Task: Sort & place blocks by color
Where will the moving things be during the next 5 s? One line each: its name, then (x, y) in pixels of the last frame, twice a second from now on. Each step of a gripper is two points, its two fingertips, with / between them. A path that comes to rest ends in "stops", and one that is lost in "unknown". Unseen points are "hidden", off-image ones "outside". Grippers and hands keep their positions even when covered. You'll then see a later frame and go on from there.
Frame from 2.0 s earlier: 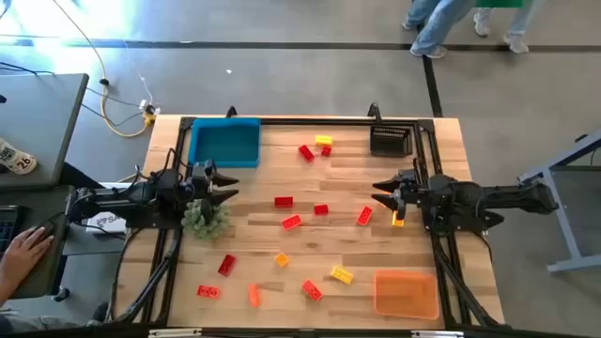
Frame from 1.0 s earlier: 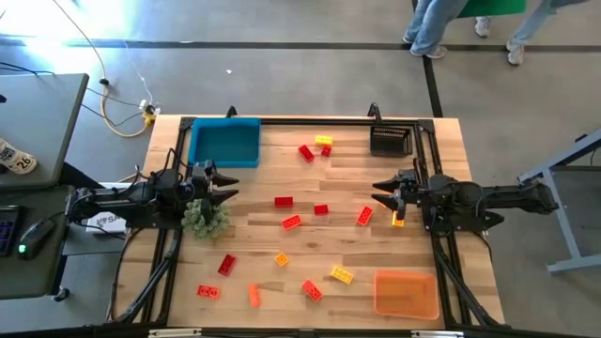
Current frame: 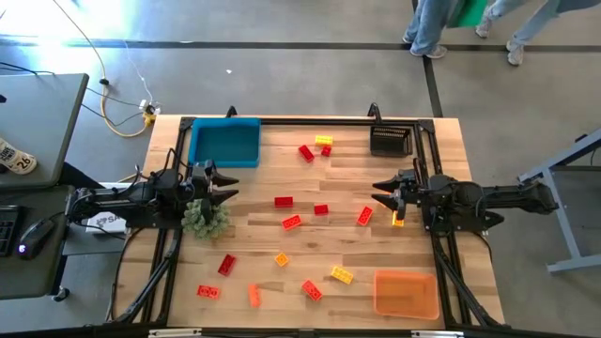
robot's right gripper: (371, 195)/(372, 186) (371, 195)/(372, 186) (371, 195)/(372, 186) (371, 195)/(372, 186) (371, 195)/(372, 186) (373, 184)/(374, 179) (381, 171)/(378, 169) (379, 165)/(381, 163) (376, 186)/(385, 188) (380, 204)/(392, 207) (395, 216)/(409, 219)

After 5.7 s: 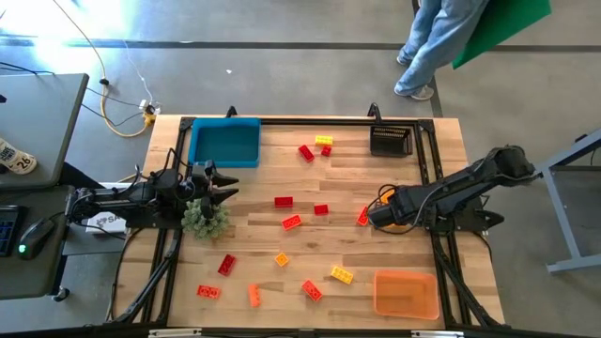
robot's left gripper: (239, 182)/(239, 191) (239, 182)/(239, 191) (239, 182)/(239, 191) (239, 183)/(239, 190) (239, 183)/(239, 190) (239, 183)/(239, 190) (239, 183)/(239, 190) (234, 168)/(233, 173) (221, 144)/(222, 152) (254, 150)/(258, 158) (275, 165)/(279, 174)
robot's right gripper: (396, 217)/(410, 220) (393, 218)/(407, 221) (393, 219)/(406, 222) (395, 222)/(402, 223) (387, 220)/(395, 221) (383, 191)/(391, 192) (386, 163)/(394, 162) (385, 134)/(391, 131) (388, 136)/(394, 133) (392, 141)/(398, 138) (392, 148)/(397, 145)

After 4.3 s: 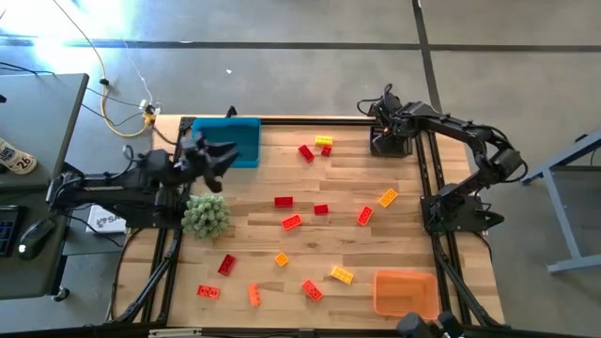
dark red brick: (284, 202) (284, 202) (284, 202) (284, 202) (284, 202) (284, 202) (284, 202) (284, 202) (283, 199) (280, 182) (277, 165)
robot's left gripper: (239, 145)/(242, 154) (269, 158)/(273, 167) (280, 172)/(283, 181) (280, 174)/(283, 185) (282, 174)/(284, 189) (283, 180)/(284, 195) (282, 191)/(283, 204) (282, 196)/(282, 209) (284, 196)/(284, 207) (284, 197)/(284, 202) (273, 165)/(276, 171)
robot's right gripper: (392, 140)/(397, 137) (390, 147)/(396, 143) (390, 148)/(397, 143) (389, 150)/(400, 143) (386, 143)/(398, 138) (384, 134)/(396, 132) (383, 133)/(395, 131) (383, 133)/(395, 131) (383, 133)/(395, 131) (380, 133)/(392, 131) (359, 128)/(368, 124)

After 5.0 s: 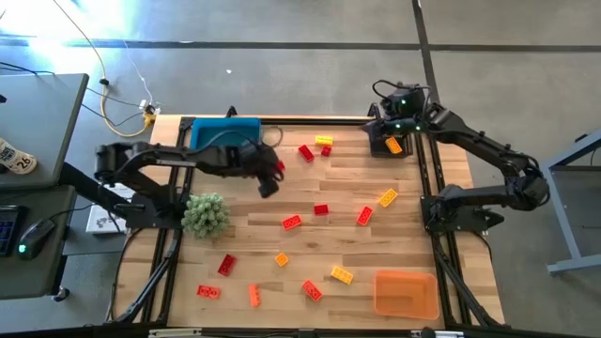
dark red brick: (277, 165) (248, 145) (236, 139) hidden hidden (230, 152) stops
robot's left gripper: (273, 165)/(276, 171) (240, 146)/(243, 151) (230, 143)/(235, 148) (228, 139)/(236, 147) (233, 146)/(240, 154) (237, 157)/(245, 162) (241, 165)/(248, 171) stops
robot's right gripper: (359, 128)/(368, 124) (339, 139)/(345, 132) (324, 158)/(329, 154) (303, 188)/(305, 177) (299, 204)/(300, 191) (298, 207)/(297, 193) (295, 213)/(291, 199) (290, 222)/(286, 209) (295, 228)/(290, 215) (296, 229)/(292, 217) (294, 227)/(294, 221)

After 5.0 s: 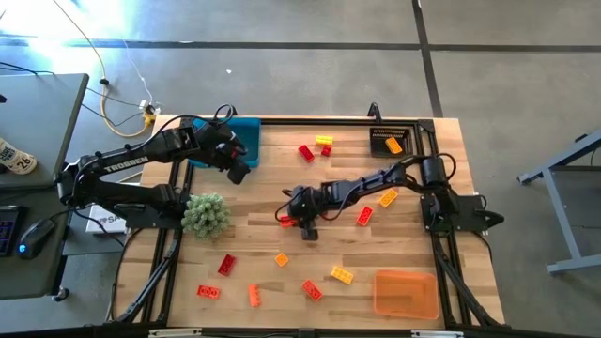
red-orange brick: (289, 221) hidden hidden hidden hidden hidden hidden hidden hidden (420, 301) hidden
robot's left gripper: (243, 165)/(250, 171) (243, 164)/(249, 172) (244, 163)/(249, 173) (244, 163)/(249, 172) (244, 164)/(249, 173) (248, 171)/(254, 178) (260, 182)/(265, 188) (257, 208)/(262, 215) (246, 233)/(253, 240) (232, 253)/(241, 259) (221, 262)/(232, 268)
robot's right gripper: (294, 227)/(294, 221) (292, 211)/(293, 204) (312, 200)/(316, 194) (344, 221)/(350, 217) (361, 256)/(367, 251) (389, 287)/(394, 282) (414, 297)/(419, 291) (413, 297)/(417, 291) (416, 293)/(423, 283) (400, 270)/(407, 260) (383, 238)/(389, 226)

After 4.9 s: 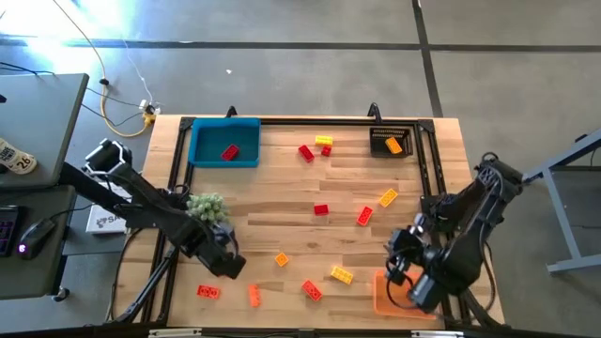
dark red brick: hidden hidden hidden hidden (258, 207) (254, 165) (242, 145) (237, 142) (246, 155) stops
robot's left gripper: (221, 261)/(232, 268) (221, 262)/(232, 268) (221, 264)/(231, 270) (240, 265)/(245, 269) (260, 212)/(265, 216) (258, 168)/(262, 172) (239, 149)/(243, 154) (233, 146)/(238, 152) (231, 146)/(239, 153) (234, 143)/(242, 150) (245, 132)/(252, 140)
robot's right gripper: (385, 244)/(391, 233) (379, 227)/(385, 216) (377, 221)/(383, 210) (373, 209)/(380, 199) (362, 206)/(370, 196) (346, 222)/(353, 215) (339, 242)/(347, 235) (330, 261)/(337, 252) (331, 280)/(338, 269) (336, 281)/(343, 270) (338, 281)/(345, 272)

